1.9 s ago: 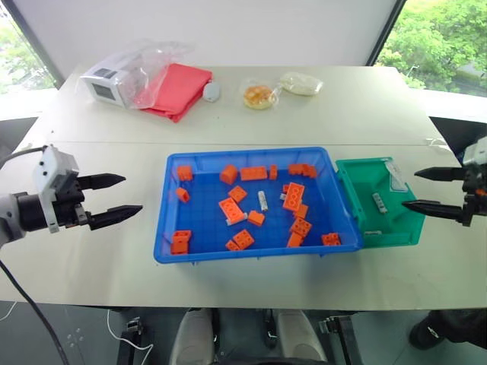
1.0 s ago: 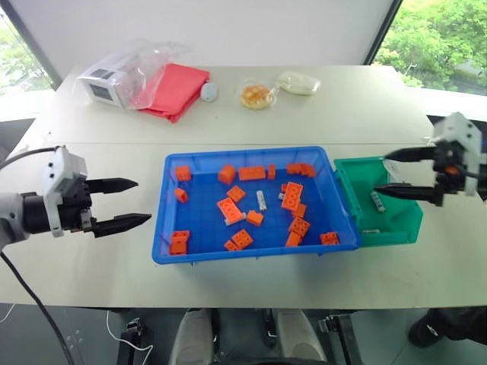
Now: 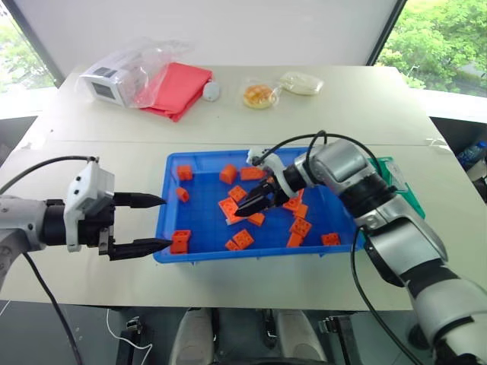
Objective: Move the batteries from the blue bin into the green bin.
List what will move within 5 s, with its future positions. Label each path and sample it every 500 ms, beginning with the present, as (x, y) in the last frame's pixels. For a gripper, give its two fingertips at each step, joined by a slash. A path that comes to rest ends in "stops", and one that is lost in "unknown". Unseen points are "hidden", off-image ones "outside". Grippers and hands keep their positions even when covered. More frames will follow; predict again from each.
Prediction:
grey battery: (236, 218) (235, 218) (234, 218) (234, 218) (234, 218) (234, 217) (230, 206) stops
long orange brick: (231, 210) (228, 209) (205, 191) (196, 207) (195, 212) stops
small orange brick: (256, 218) (256, 218) (256, 218) (256, 218) (253, 217) hidden (279, 199) (277, 214) (278, 217) stops
left gripper: (167, 202)/(174, 243) (166, 195)/(174, 235) (168, 190)/(177, 230) (173, 188)/(183, 227) (179, 189)/(188, 228) (181, 183)/(190, 222) (187, 176)/(195, 214) (185, 178)/(193, 215) stops
right gripper: (237, 204)/(234, 214) (232, 205)/(225, 218) (212, 191)/(205, 202) (214, 174)/(212, 196) (243, 205)/(240, 225) (241, 208)/(240, 218) (254, 190)/(253, 200) (251, 182)/(245, 205) (243, 188)/(236, 217) (244, 193)/(237, 222) (236, 195)/(229, 223)

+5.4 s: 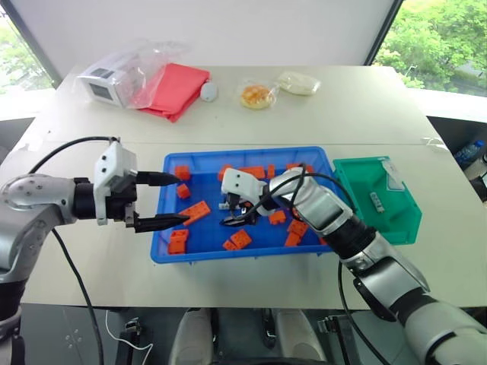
grey battery: (229, 206) (252, 183) (333, 179) (373, 197) hidden hidden (368, 206) (367, 204) (367, 204) hidden hidden
grey battery: hidden (261, 198) (261, 198) (261, 198) (261, 198) (258, 198) (275, 170) (377, 189) hidden hidden hidden
long orange brick: hidden (293, 196) (293, 196) (293, 196) hidden hidden (295, 197) (295, 197) (295, 197) (295, 197) (288, 185)
left gripper: (182, 179)/(190, 217) (192, 181)/(201, 219) (209, 179)/(216, 217) (218, 180)/(223, 217) (215, 181)/(221, 218) (211, 178)/(219, 216) (217, 179)/(224, 216) (223, 175)/(229, 212) (224, 177)/(231, 214) (218, 179)/(225, 217) (218, 178)/(225, 215)
right gripper: (226, 197)/(220, 223) (248, 179)/(246, 188) (327, 173)/(326, 177) (324, 161)/(313, 177) (278, 167)/(263, 193) (256, 191)/(250, 208) (274, 167)/(272, 173) (374, 181)/(371, 185) (317, 160)/(301, 189) (298, 182)/(283, 208) (293, 187)/(283, 202)

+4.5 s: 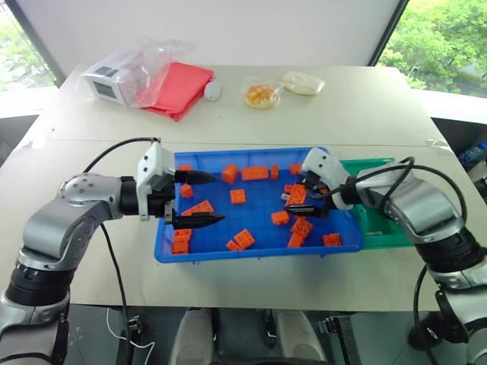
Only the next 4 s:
grey battery: (289, 198) (289, 201) (289, 203) (289, 203) (289, 203) (289, 203) (287, 204) (370, 178) hidden
long orange brick: (295, 197) (288, 185) (272, 185) (272, 185) (265, 190) stops
narrow orange brick: (288, 189) (288, 189) (234, 183) stops
left gripper: (218, 179)/(225, 217) (218, 178)/(225, 215) (218, 174)/(227, 211) (219, 172)/(227, 209) (218, 176)/(226, 213) (219, 177)/(226, 215) (218, 178)/(226, 217) (215, 181)/(221, 219) (193, 168)/(199, 204)
right gripper: (298, 182)/(283, 208) (293, 187)/(283, 202) (276, 179)/(271, 186) (275, 179)/(269, 187) (297, 187)/(292, 196) (294, 192)/(288, 210) (284, 200)/(281, 206) (364, 173)/(361, 177) (407, 158)/(384, 181)

